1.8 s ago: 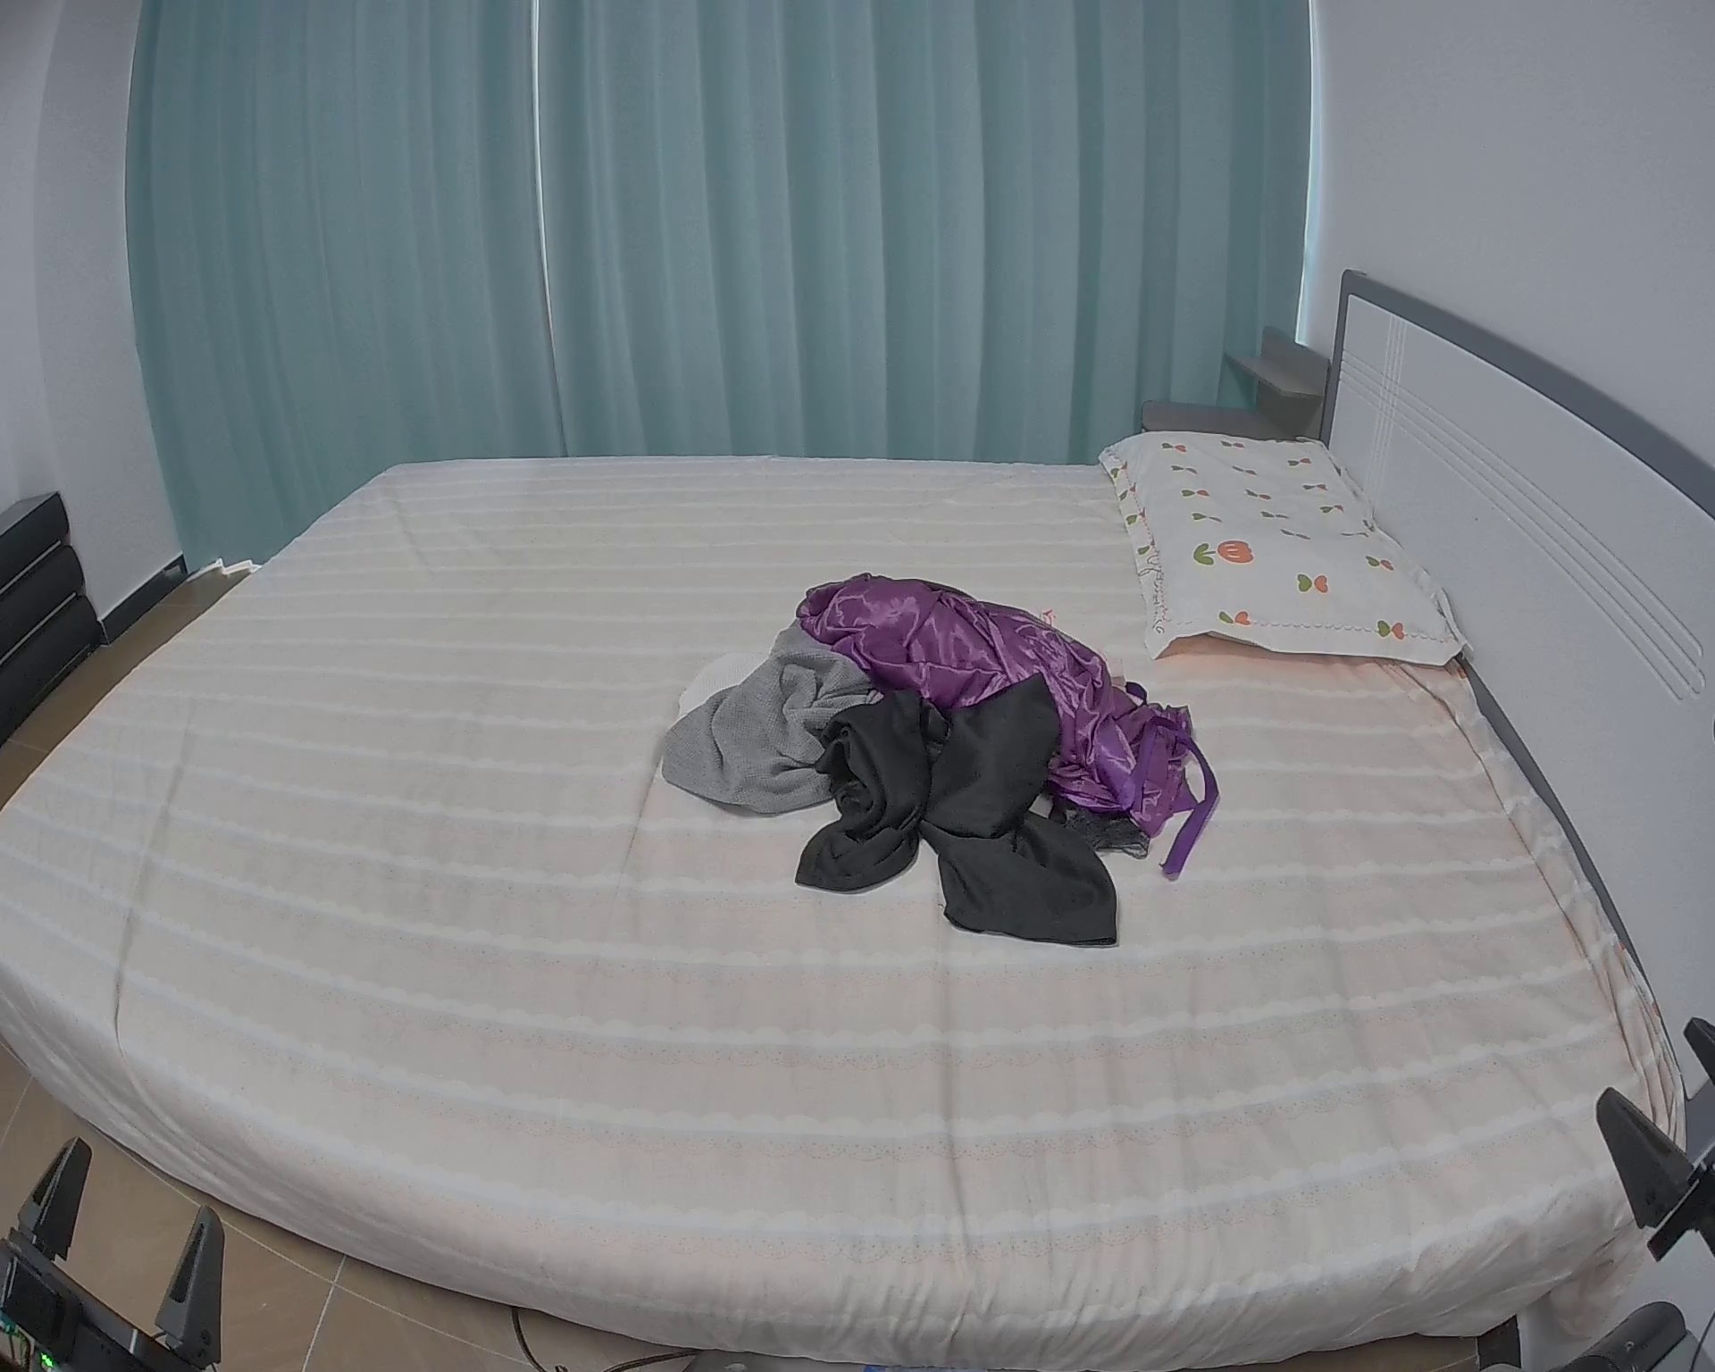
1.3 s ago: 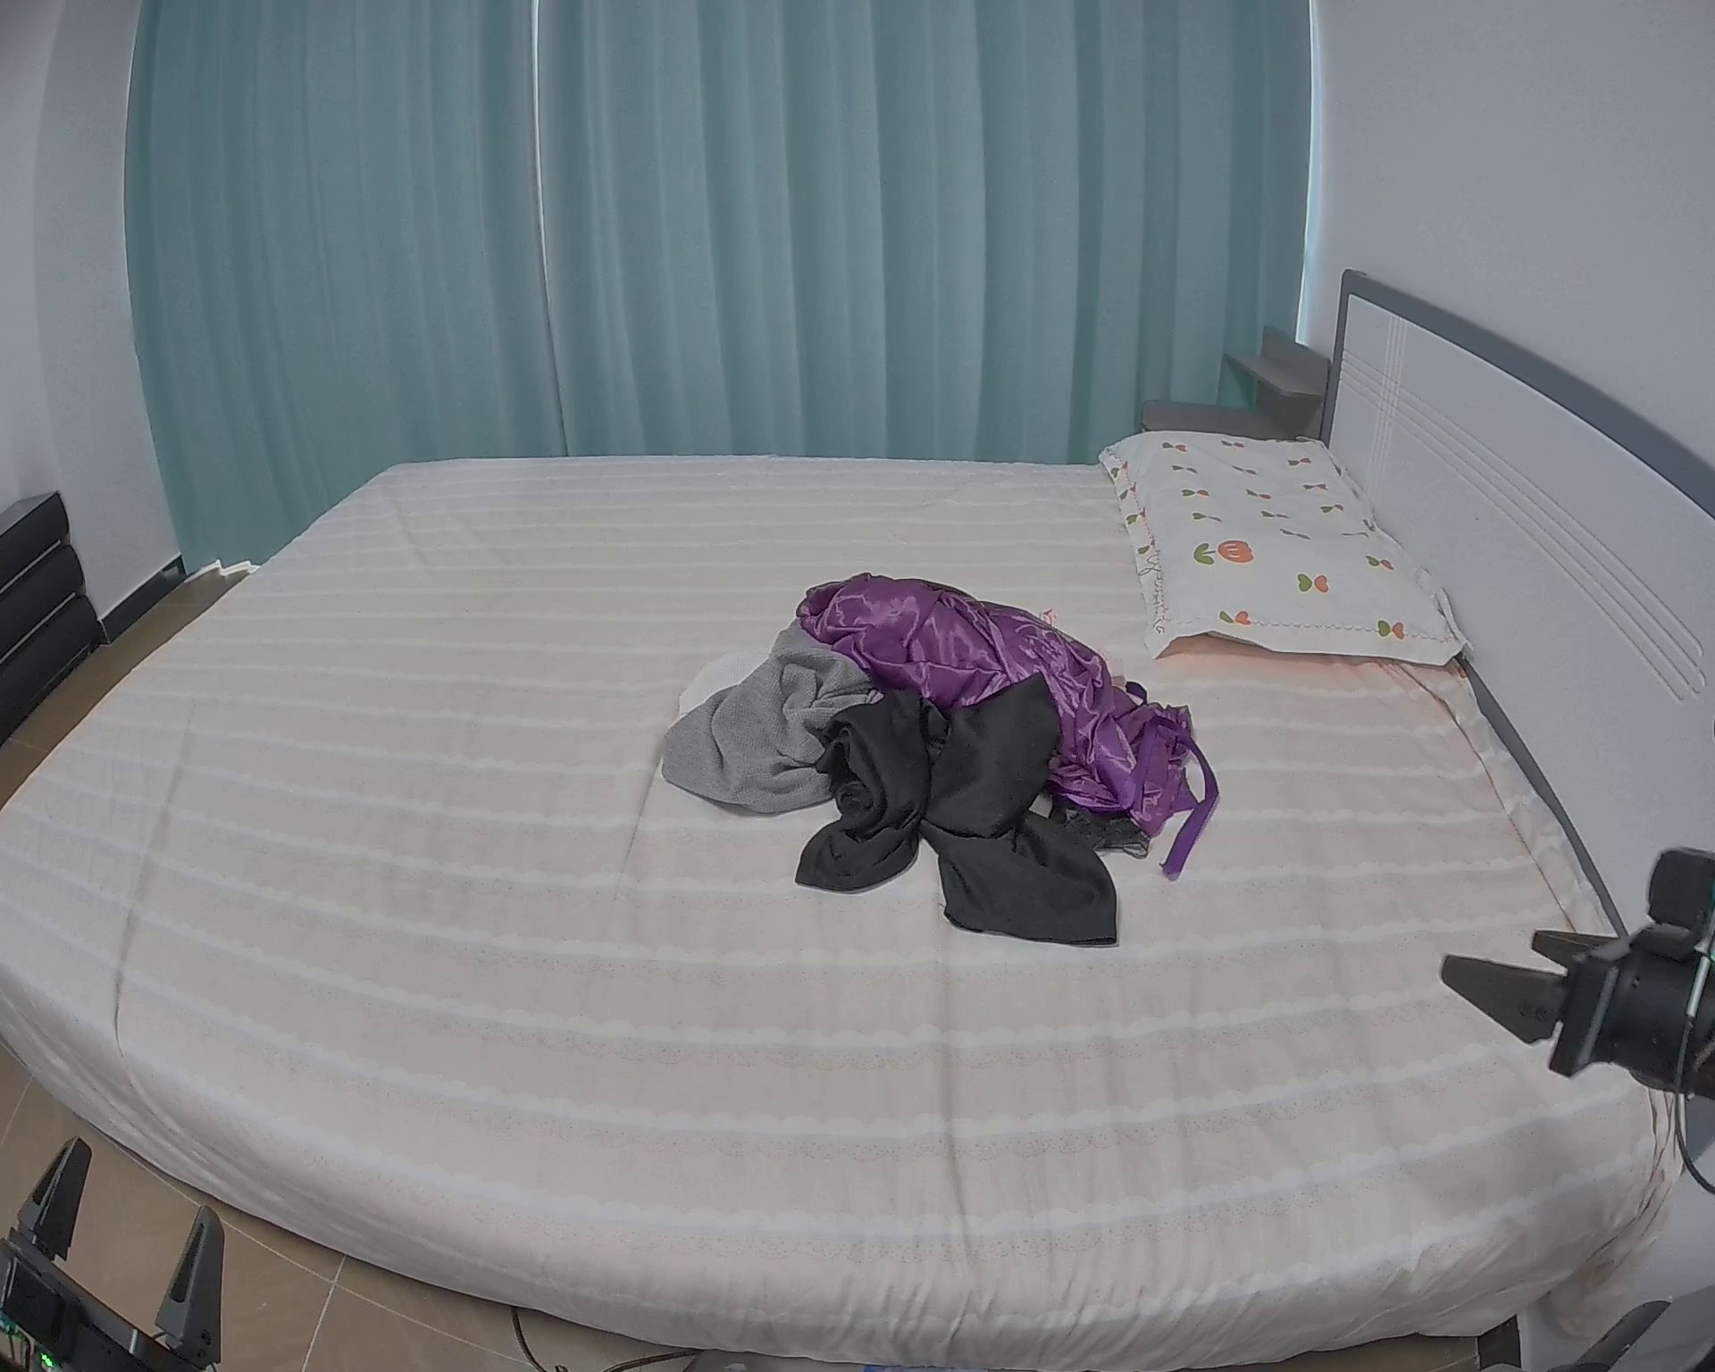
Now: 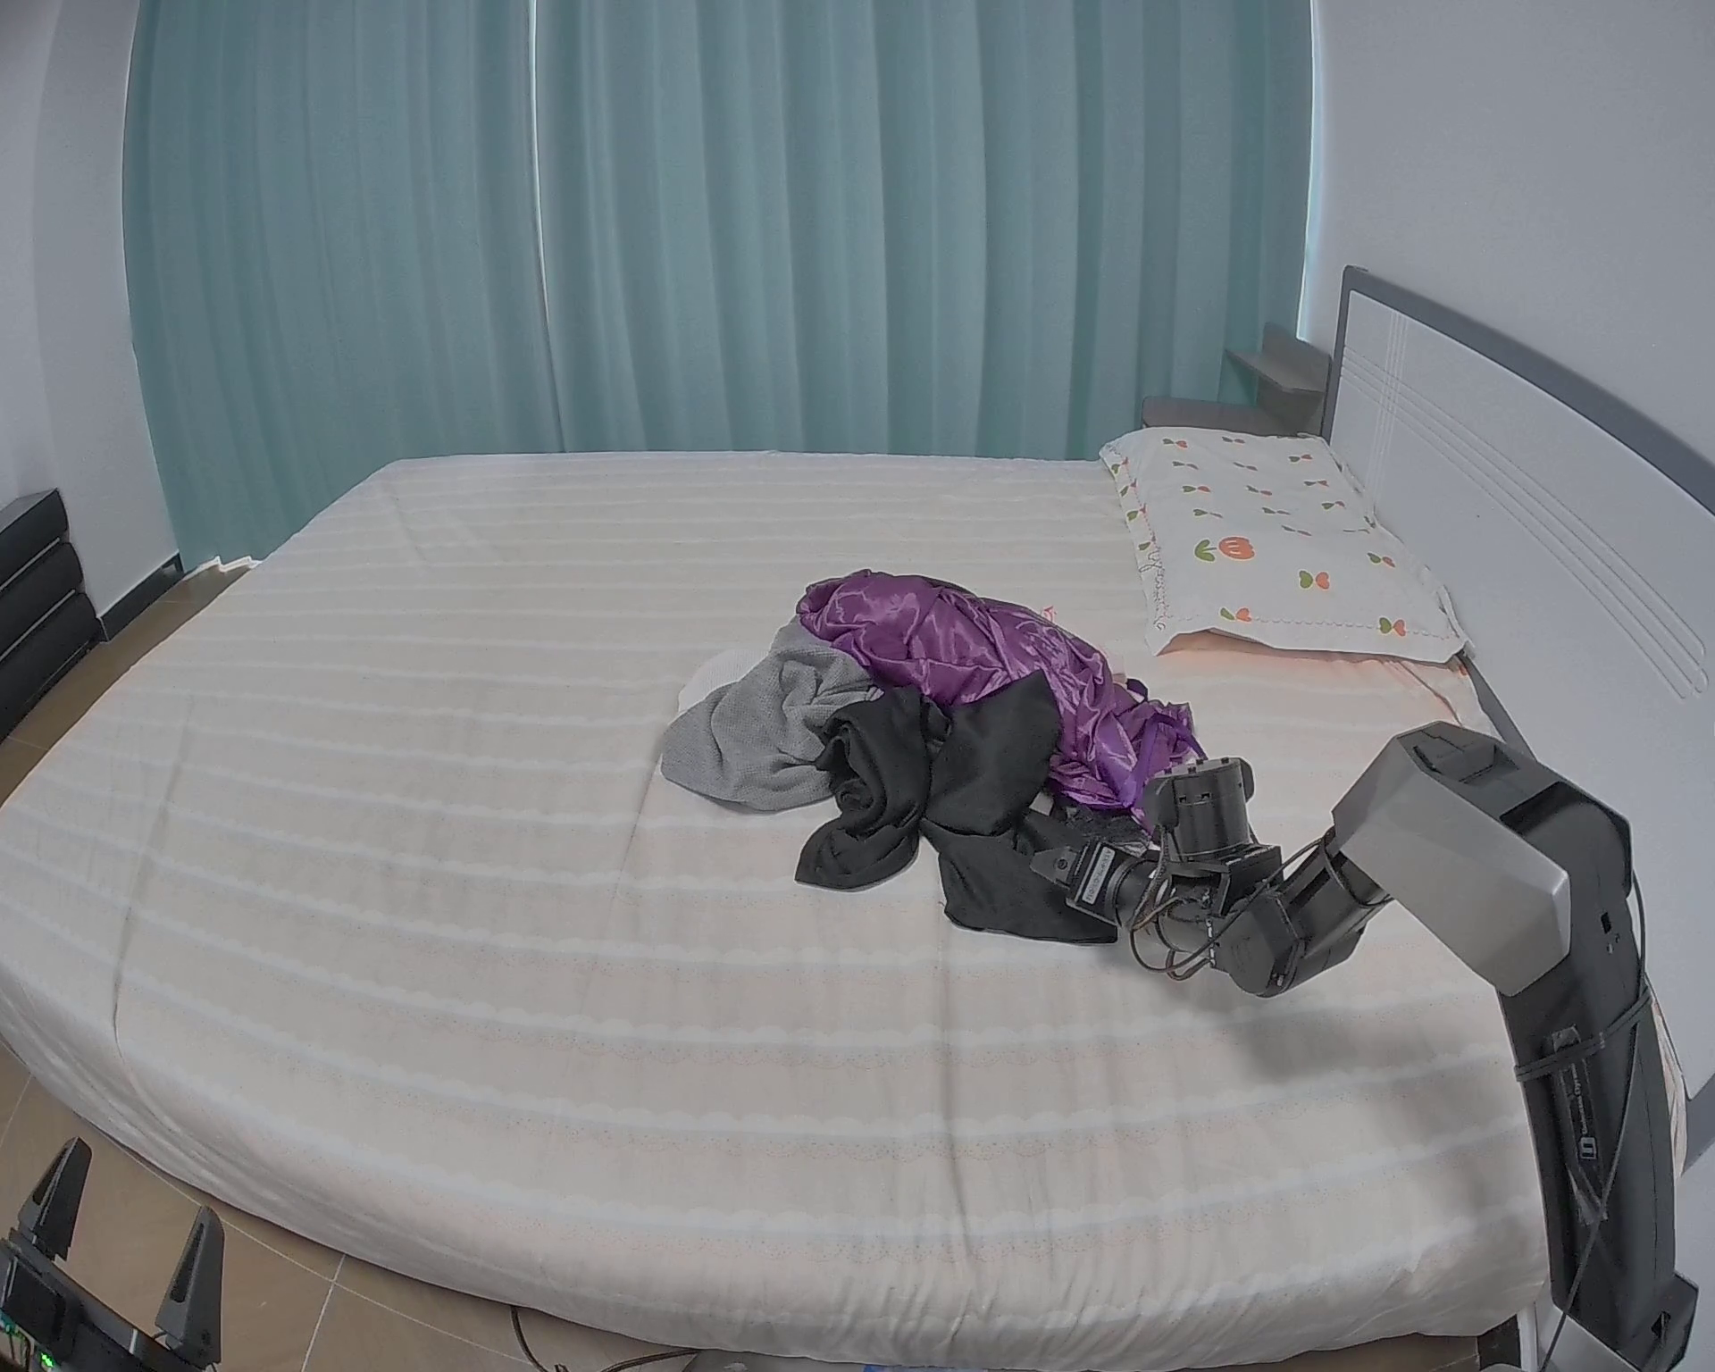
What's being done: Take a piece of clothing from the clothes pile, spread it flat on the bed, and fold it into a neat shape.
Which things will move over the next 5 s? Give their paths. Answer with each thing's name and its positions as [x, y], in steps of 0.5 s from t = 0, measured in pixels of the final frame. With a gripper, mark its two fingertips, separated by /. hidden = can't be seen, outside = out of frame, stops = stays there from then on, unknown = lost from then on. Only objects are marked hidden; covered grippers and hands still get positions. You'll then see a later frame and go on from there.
black shirt: [959, 807] [959, 807] [958, 807] [965, 811] [981, 854] [1025, 898] [1055, 898] [1061, 902] [1071, 905] [1084, 906] [1096, 908]
robot's left gripper: [84, 1143]/[207, 1210] [84, 1143]/[207, 1210] [84, 1143]/[207, 1210] [84, 1143]/[207, 1210] [87, 1143]/[210, 1213] [76, 1133]/[197, 1202] [88, 1029]/[197, 1105] [345, 1050]/[473, 1131] [556, 999]/[690, 1056] [700, 981]/[820, 1024] [759, 932]/[873, 966]
robot's right gripper: [1043, 864]/[1131, 904] [1020, 870]/[1108, 909] [1043, 903]/[1049, 906] [1063, 924]/[1069, 928] [1098, 852]/[1103, 856] [1134, 700]/[1137, 706] [1172, 622]/[1174, 629] [1176, 631]/[1178, 638] [1190, 624]/[1191, 631] [1211, 614]/[1212, 621] [1234, 626]/[1234, 632]

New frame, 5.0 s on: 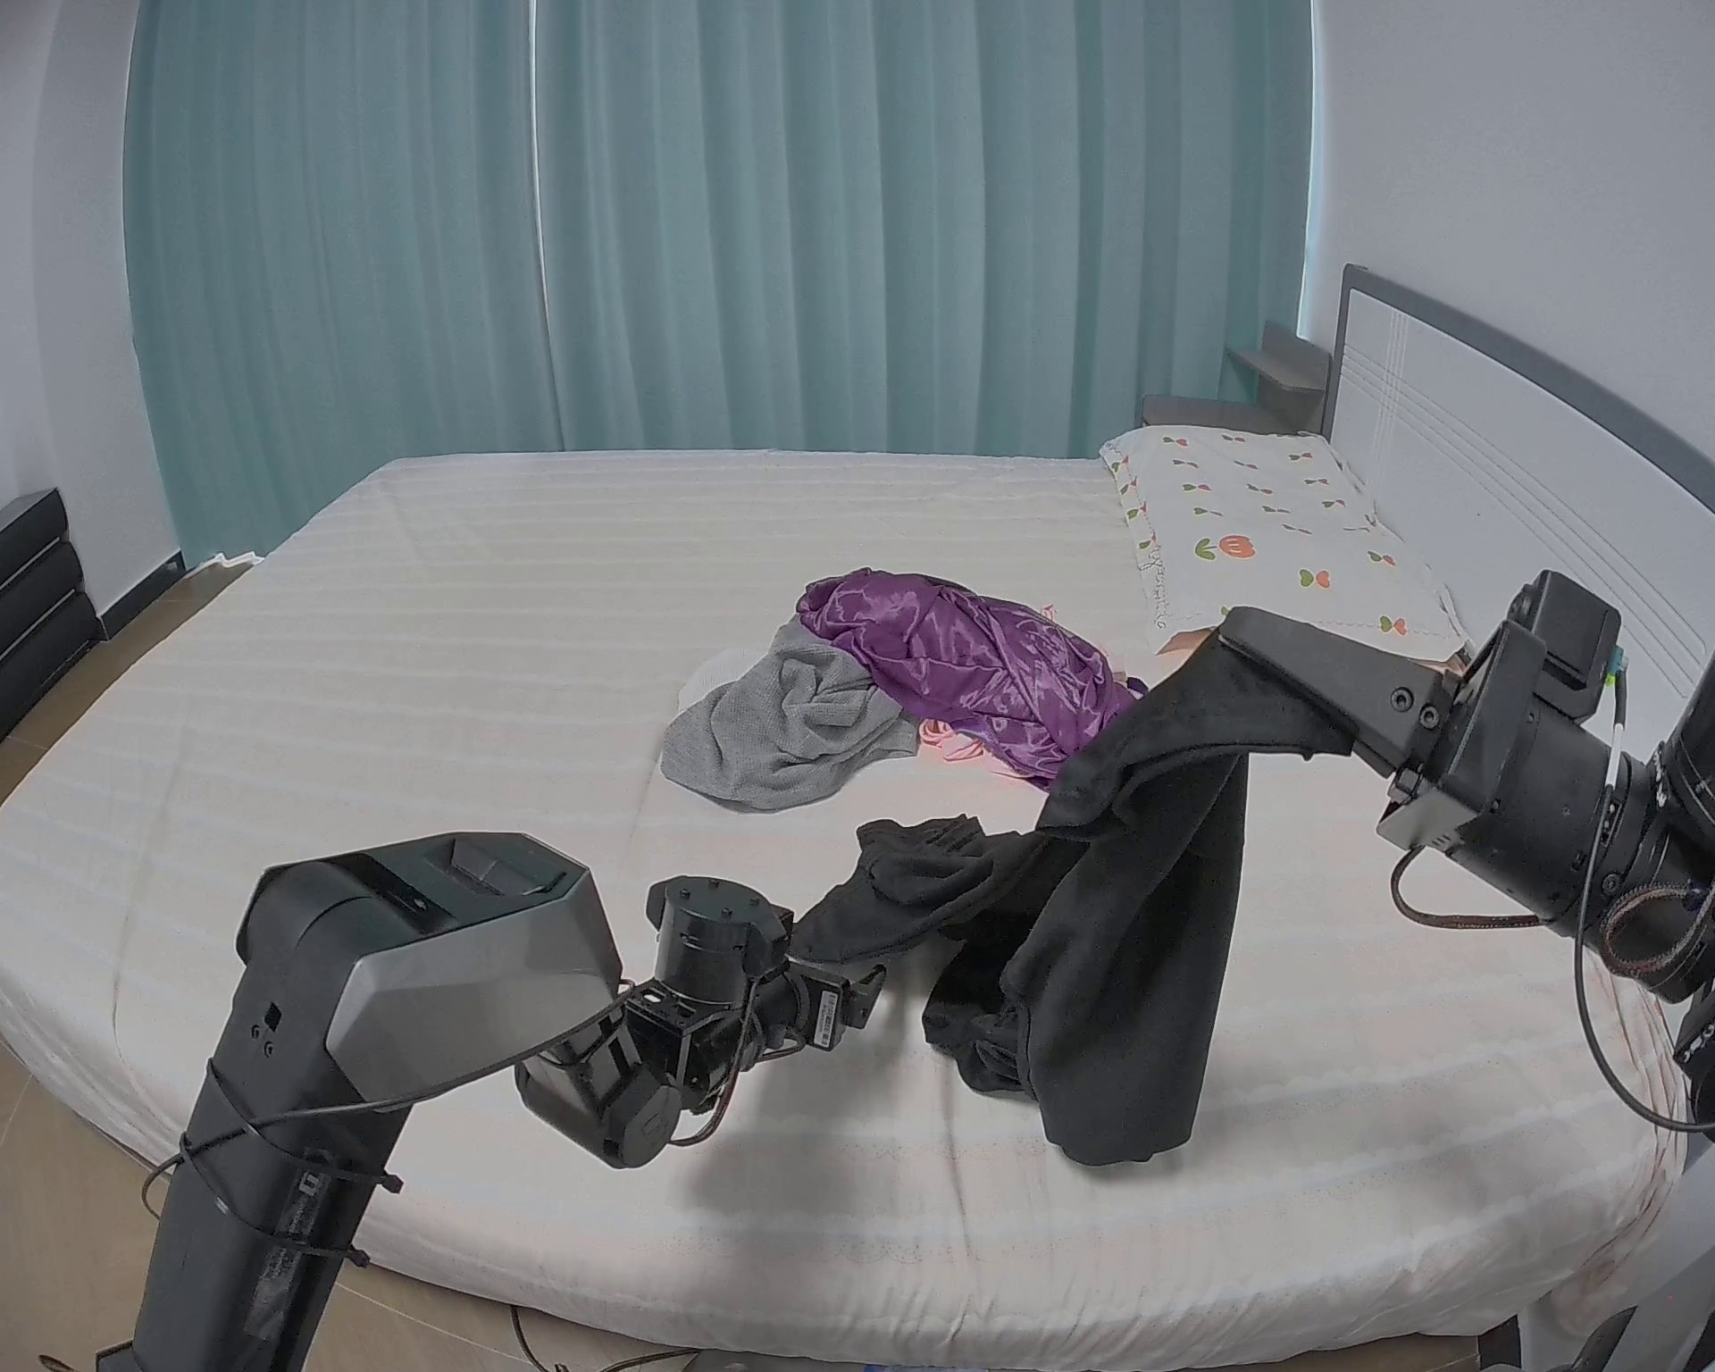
black shirt: [1096, 908] [1096, 919] [1065, 883] [1063, 825] [1015, 801] [968, 931] [951, 980] [938, 964] [929, 953] [966, 941] [1018, 938]
robot's left gripper: [759, 932]/[873, 966] [813, 958]/[820, 960] [697, 848]/[704, 848] [639, 762]/[647, 761] [542, 571]/[550, 566] [642, 833]/[649, 829] [635, 949]/[641, 945] [630, 941]/[636, 937] [618, 906]/[624, 901] [615, 895]/[621, 890] [615, 891]/[621, 887]
robot's right gripper: [1234, 626]/[1234, 632] [1240, 634]/[1240, 641] [1223, 590]/[1226, 596] [1242, 460]/[1245, 467] [1260, 353]/[1263, 361] [1128, 734]/[1132, 739] [1138, 825]/[1141, 830] [1149, 819]/[1153, 823] [1153, 815]/[1157, 819] [1180, 794]/[1183, 799] [1192, 782]/[1196, 787]

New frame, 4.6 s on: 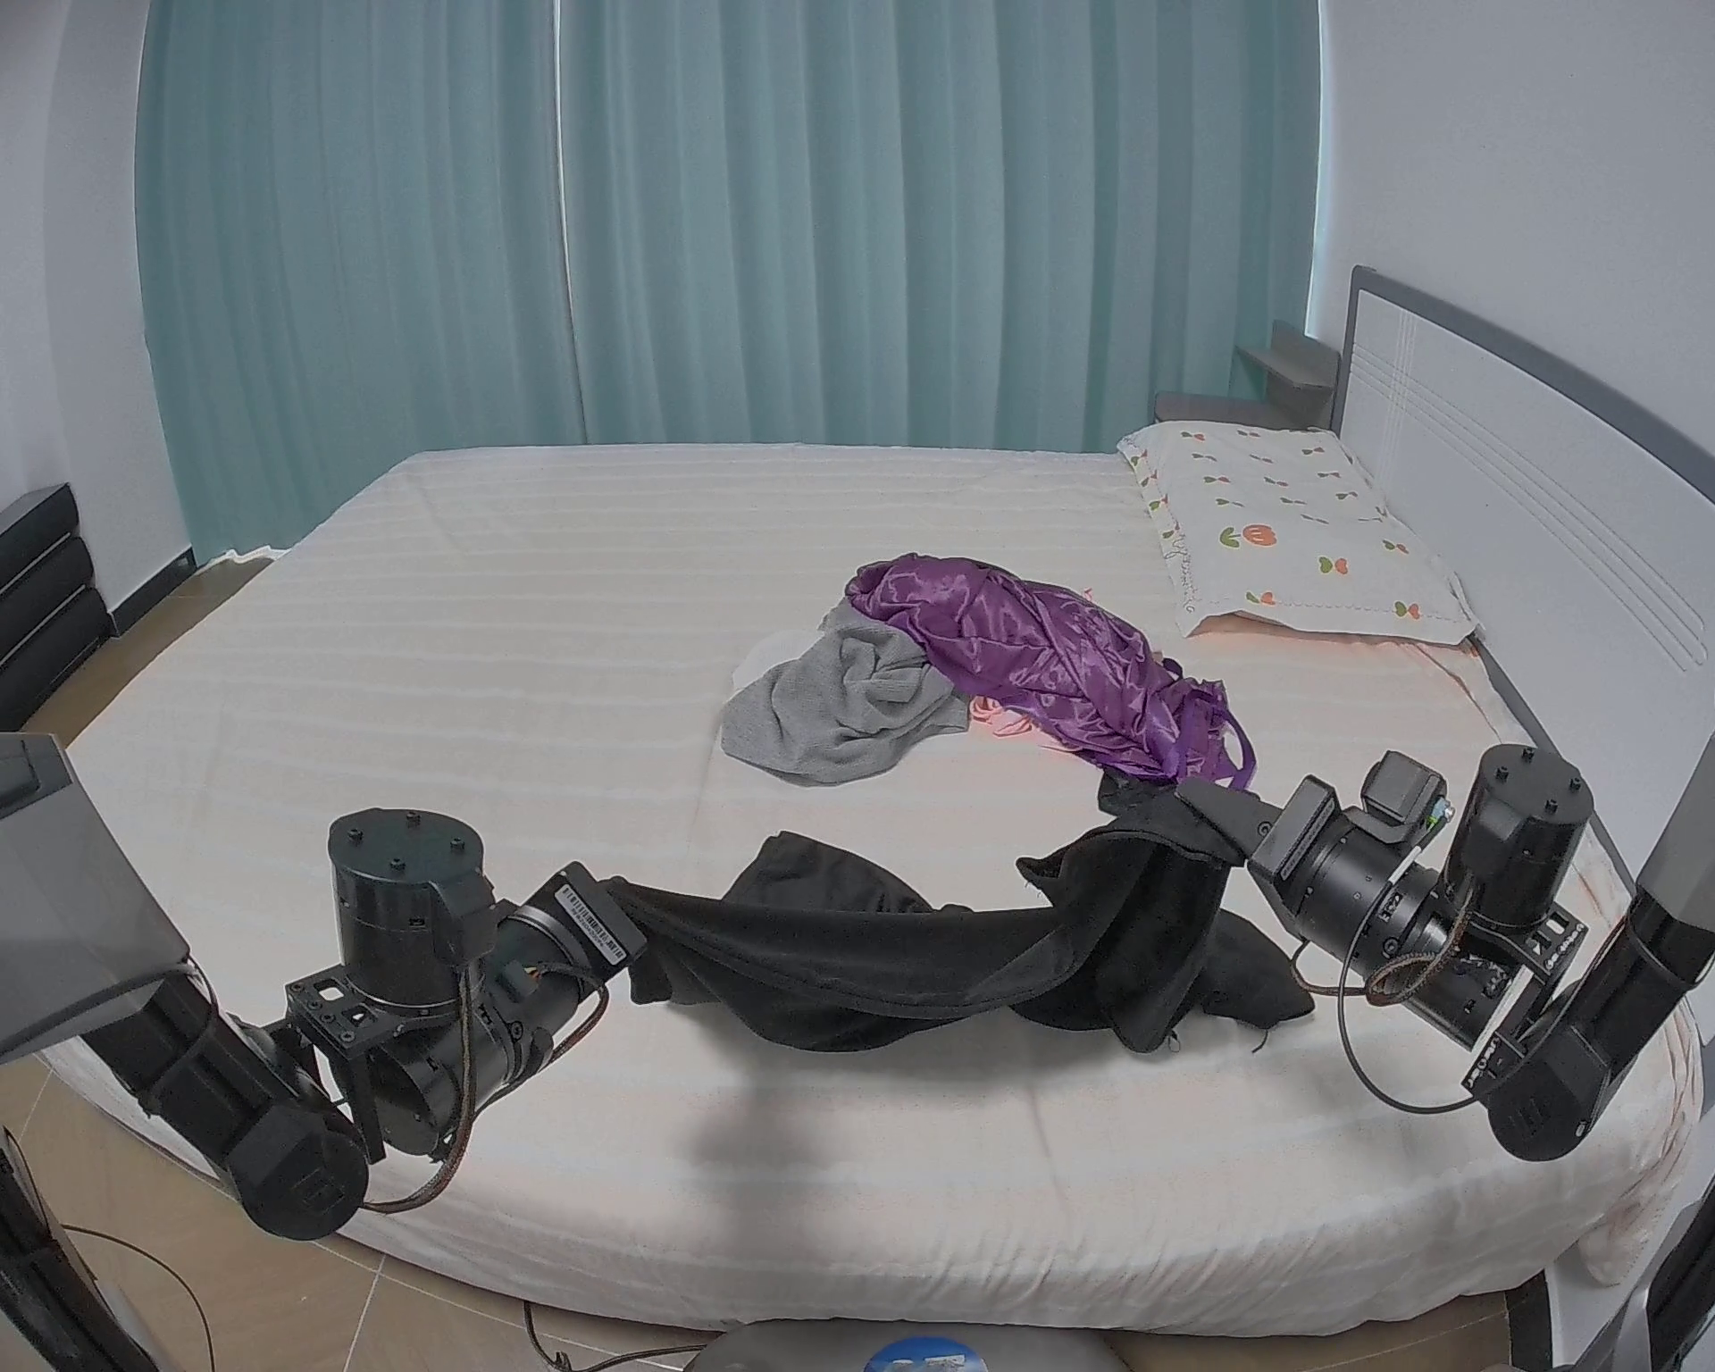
black shirt: [975, 938] [1029, 938] [1045, 946] [1054, 955] [1060, 963] [1063, 971] [1061, 981] [1055, 965] [1072, 928] [1058, 833] [1048, 871]
robot's left gripper: [615, 894]/[621, 889] [616, 892]/[622, 887] [614, 891]/[620, 886] [614, 891]/[620, 886] [613, 889]/[618, 884] [612, 889]/[618, 884] [611, 889]/[616, 884] [602, 874]/[608, 869] [553, 800]/[559, 795] [517, 657]/[524, 651] [578, 592]/[584, 586]
robot's right gripper: [1188, 790]/[1191, 795] [1192, 784]/[1195, 789] [1195, 788]/[1198, 793] [1197, 780]/[1200, 784] [1199, 773]/[1202, 778] [1199, 775]/[1202, 780] [1207, 780]/[1210, 785] [1227, 766]/[1230, 771] [1326, 649]/[1327, 655] [1398, 431]/[1399, 439] [1320, 397]/[1323, 404]

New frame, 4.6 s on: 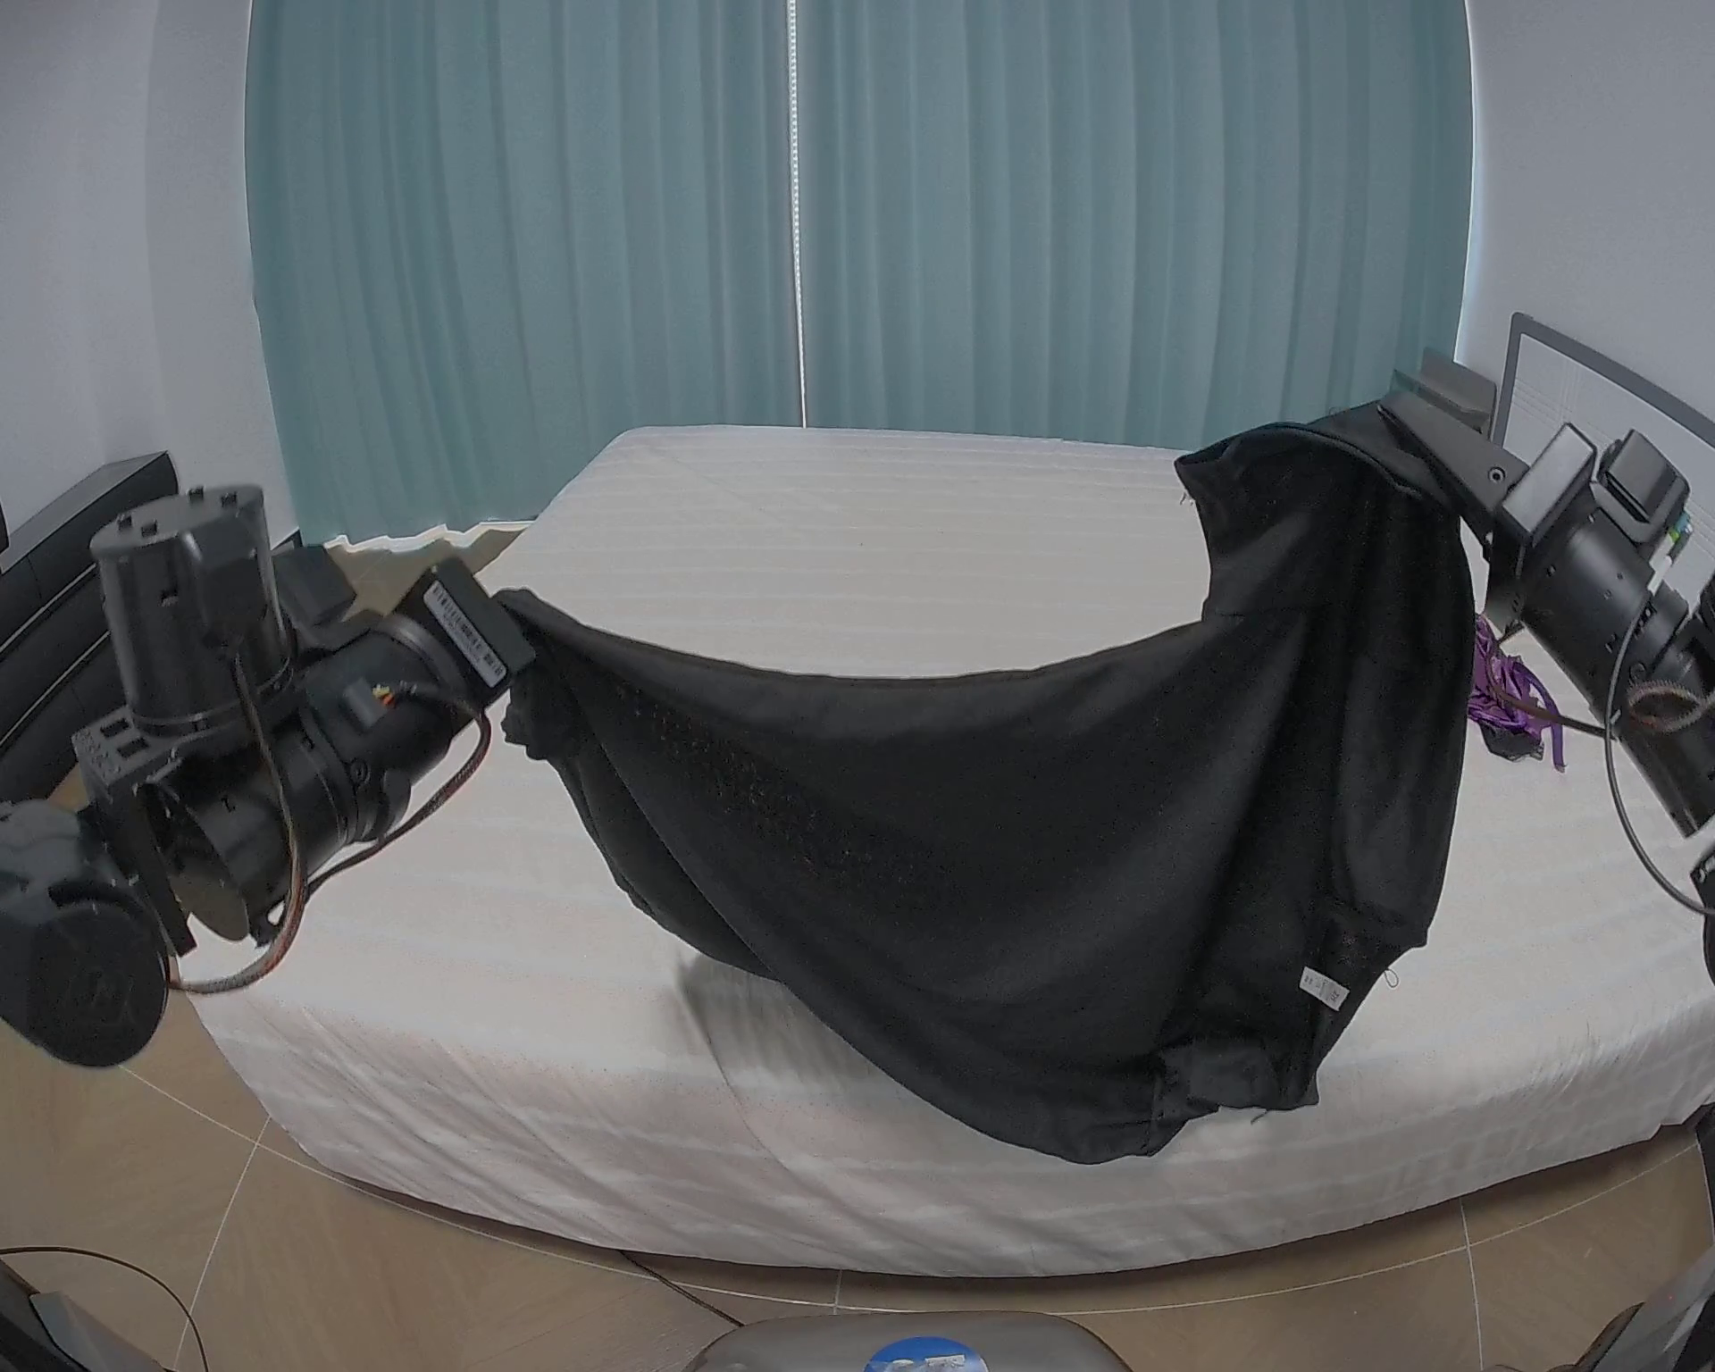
black shirt: [1053, 812] [1047, 886] [1041, 960] [1028, 1002] [1013, 1036] [1012, 1047] [1013, 1052] [1015, 1057] [1016, 1046] [1013, 1024] [1005, 1018]
robot's left gripper: [521, 607]/[527, 601] [591, 601]/[598, 595] [651, 654]/[657, 649] [685, 736]/[691, 732] [663, 842]/[749, 770] [629, 882]/[715, 814] [622, 936]/[708, 867] [578, 981]/[640, 884] [576, 997]/[627, 894] [579, 1011]/[632, 910] [584, 1014]/[637, 913]
robot's right gripper: [1390, 405]/[1392, 413] [1301, 408]/[1305, 414] [1226, 490]/[1231, 495] [1180, 608]/[1185, 612] [1140, 712]/[1215, 763] [1169, 742]/[1241, 794] [1170, 791]/[1233, 854] [1196, 810]/[1240, 897] [1204, 881]/[1249, 970] [1204, 897]/[1250, 984] [1202, 900]/[1248, 986]

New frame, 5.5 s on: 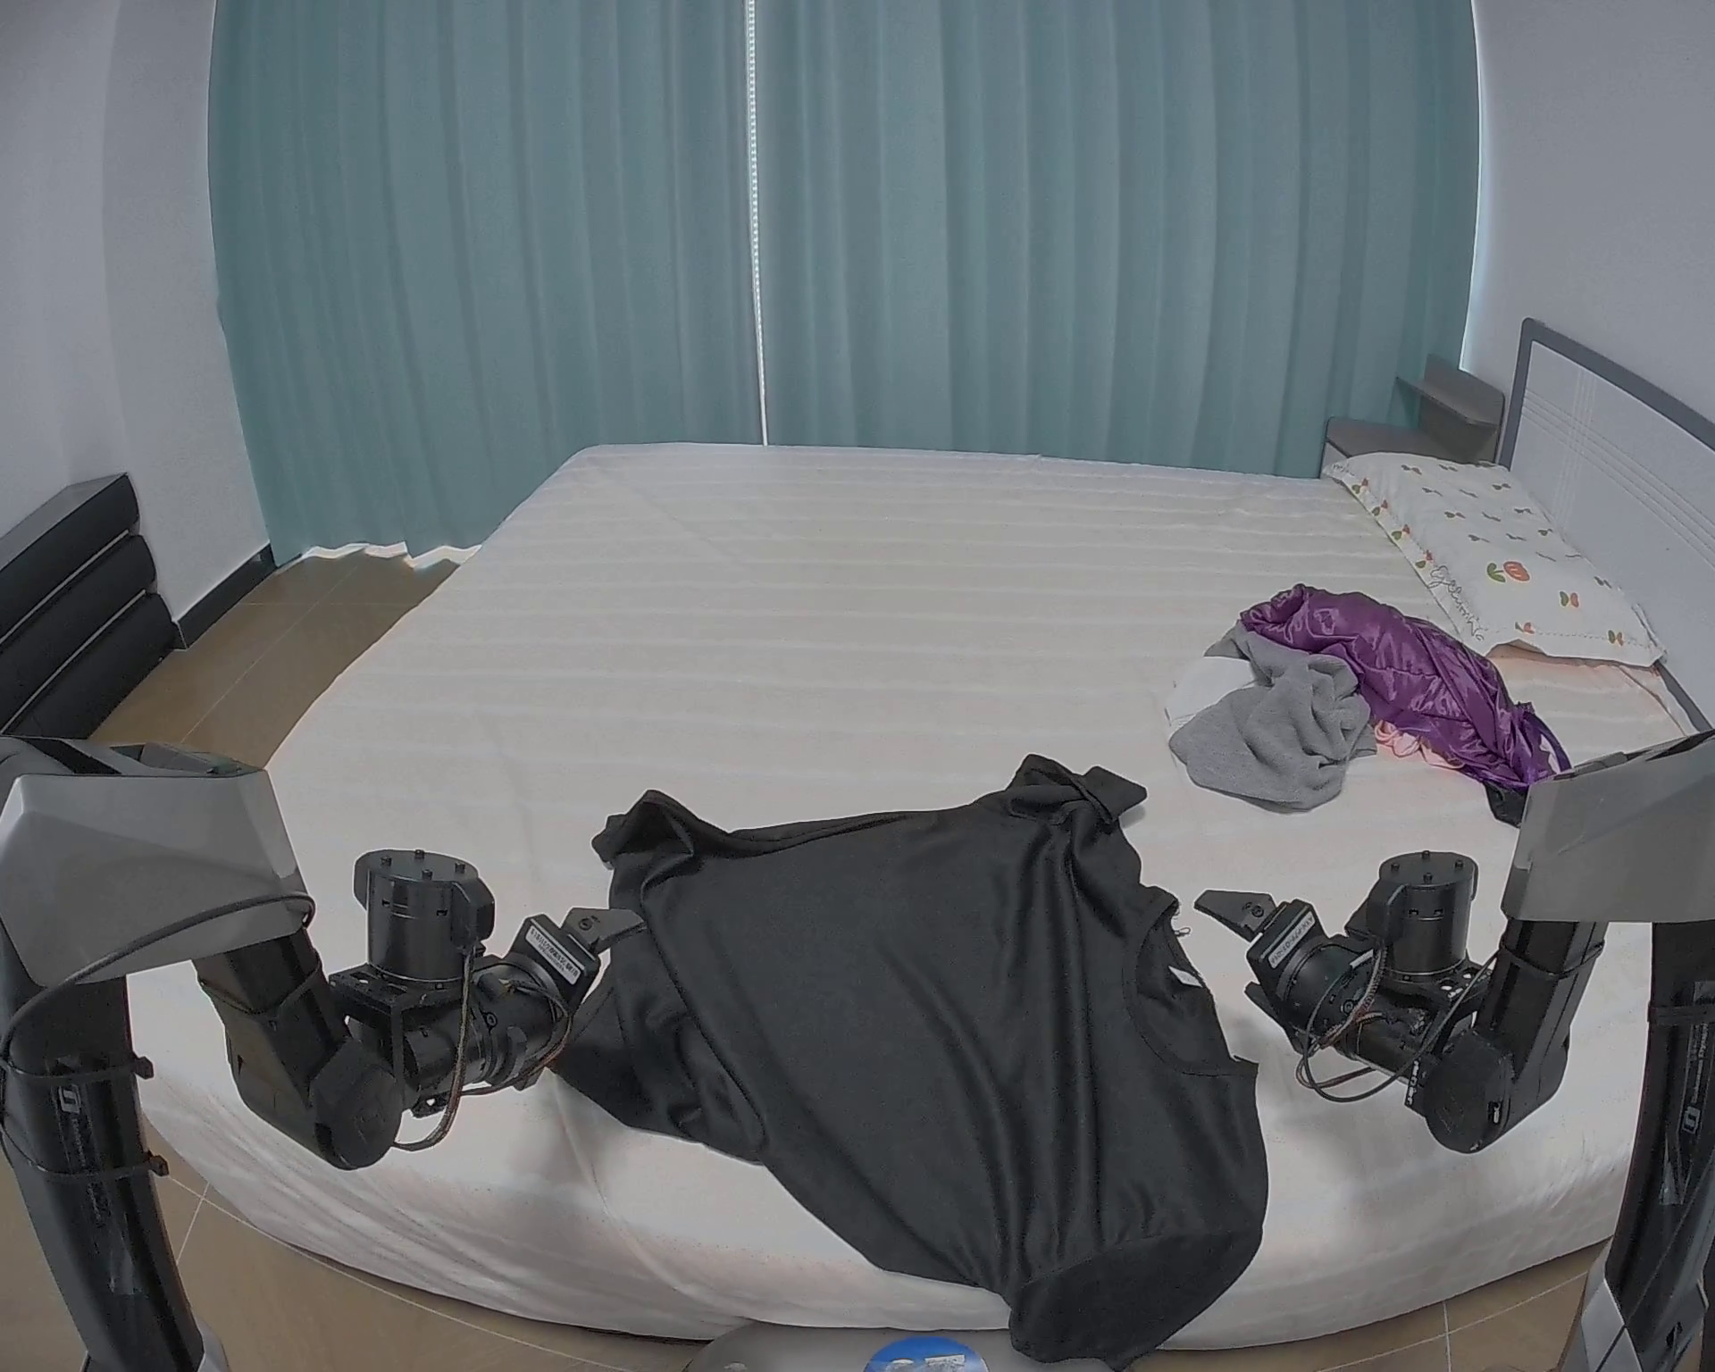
black shirt: [927, 1024] [923, 1001] [922, 990] [922, 989] [908, 994] [898, 1002] [898, 1002] [908, 986] stops
robot's left gripper: [571, 1017]/[629, 920] [551, 1061]/[628, 980] [538, 1028]/[629, 967] [569, 1018]/[576, 1013] [488, 1064]/[495, 1061] [451, 1072]/[457, 1070] [456, 1080]/[462, 1077] [461, 1078]/[467, 1075] [470, 1070]/[477, 1067] [474, 1059]/[480, 1055] [474, 1054]/[480, 1051]
robot's right gripper: [1204, 904]/[1252, 988] [1201, 911]/[1249, 995] [1201, 909]/[1249, 993] [1200, 912]/[1249, 995] [1201, 929]/[1257, 1003] [1187, 995]/[1258, 1048] [1222, 983]/[1226, 987] [1239, 879]/[1243, 882] [1212, 850]/[1265, 902] [1200, 963]/[1264, 1018] [1156, 1076]/[1234, 1109]

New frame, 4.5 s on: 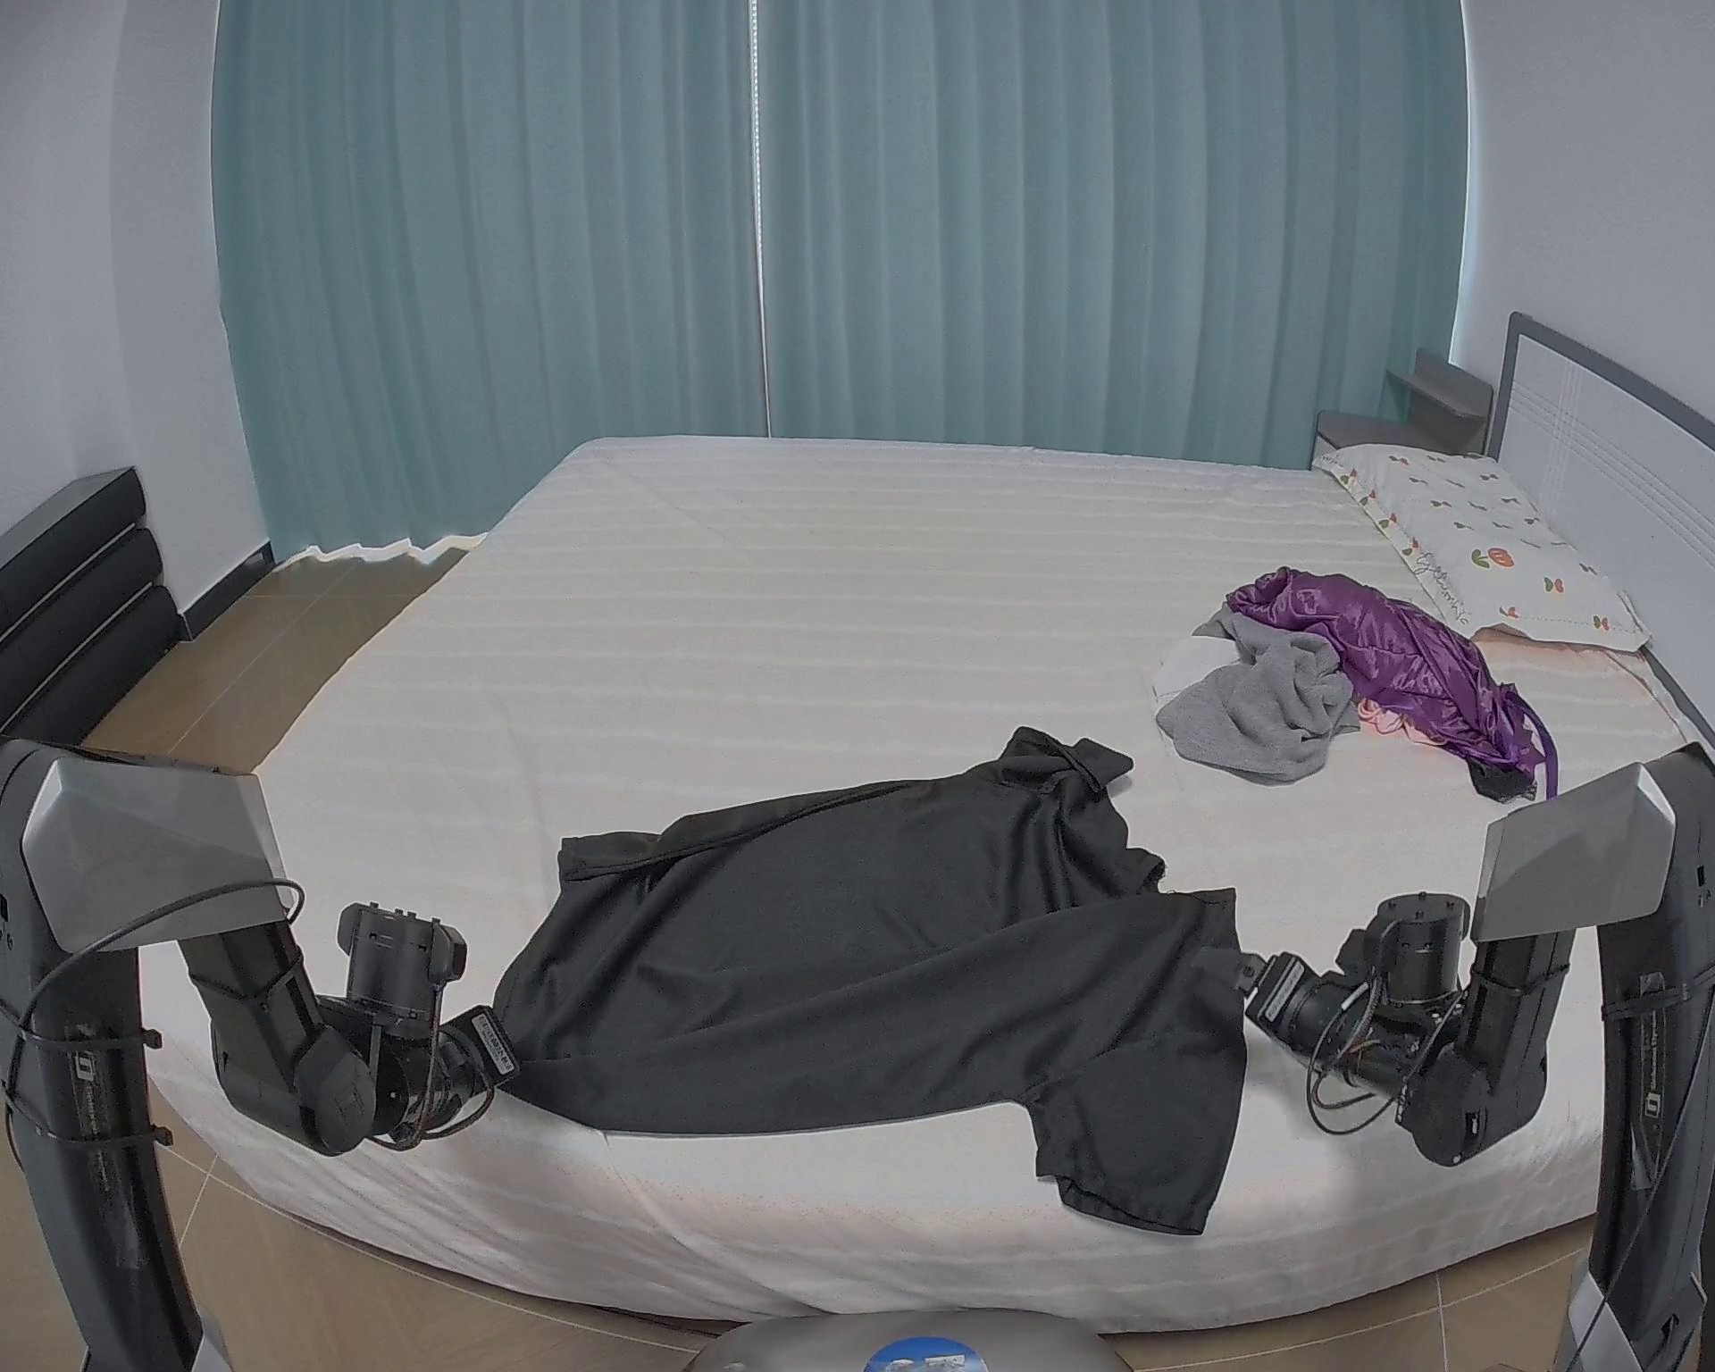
black shirt: [900, 975] [901, 977] [902, 979] [903, 981] [903, 981] [903, 988] [900, 1019] [906, 1035] [929, 1039] stops
robot's left gripper: [474, 1059]/[480, 1055] [474, 1054]/[480, 1051] [475, 1054]/[480, 1051] [478, 1053]/[484, 1049] [438, 1054]/[526, 992] [410, 1000]/[487, 923] [416, 997]/[492, 919] [429, 1001]/[500, 919] [434, 1003]/[506, 921] [506, 946]/[584, 869] [556, 924]/[641, 862]
robot's right gripper: [1200, 963]/[1264, 1018] [1156, 1076]/[1234, 1109] [1214, 1118]/[1219, 1120] [1248, 1137]/[1253, 1138] [1208, 1068]/[1290, 1099] [1227, 977]/[1297, 1029] [1226, 979]/[1296, 1031] [1222, 989]/[1292, 1040] [1221, 982]/[1289, 1038] [1219, 945]/[1273, 1021] [1226, 925]/[1274, 1006]

